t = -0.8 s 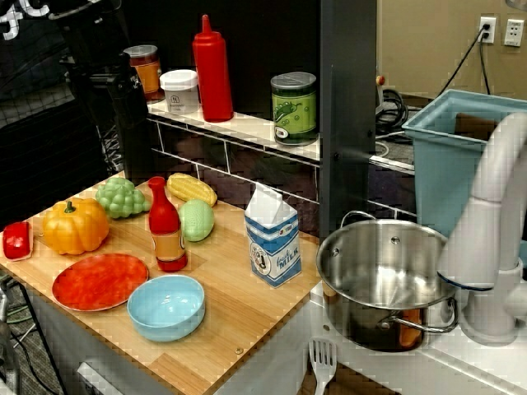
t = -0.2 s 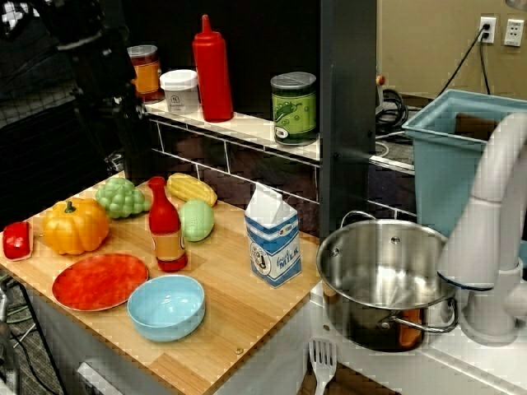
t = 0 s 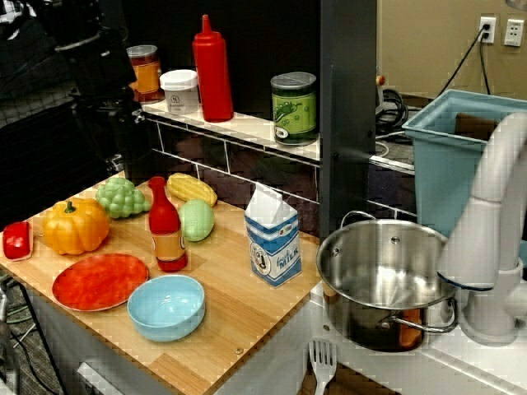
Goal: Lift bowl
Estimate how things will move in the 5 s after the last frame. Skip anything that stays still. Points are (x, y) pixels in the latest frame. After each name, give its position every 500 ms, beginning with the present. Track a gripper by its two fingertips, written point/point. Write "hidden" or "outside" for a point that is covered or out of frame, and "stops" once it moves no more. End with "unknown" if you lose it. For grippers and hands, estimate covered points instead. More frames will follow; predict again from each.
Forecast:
light blue bowl: (166, 308) (166, 308) (166, 308) (166, 308) (166, 308) (166, 308) (166, 308) (166, 308) (166, 307) (166, 306) (163, 297)
black robot gripper: (108, 156)/(135, 165) (76, 199)/(101, 214) (44, 253)/(66, 277) (84, 266)/(108, 293) (138, 263)/(167, 287) (141, 274)/(172, 297) (143, 286)/(178, 307) (148, 297)/(184, 316) (163, 303)/(196, 321) (178, 310)/(208, 325) (179, 302)/(203, 318)

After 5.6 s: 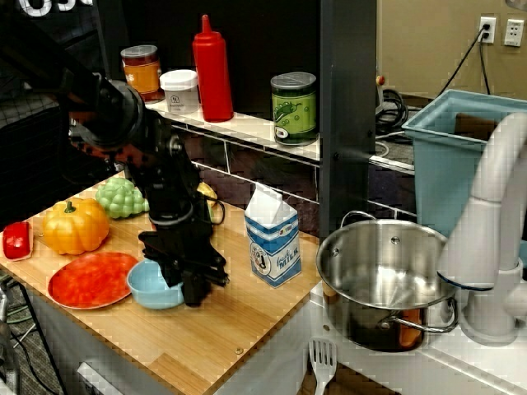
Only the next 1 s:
light blue bowl: (158, 284) (132, 219) (93, 138)
black robot gripper: (175, 290)/(194, 305) (153, 216)/(167, 227) (119, 134)/(129, 139)

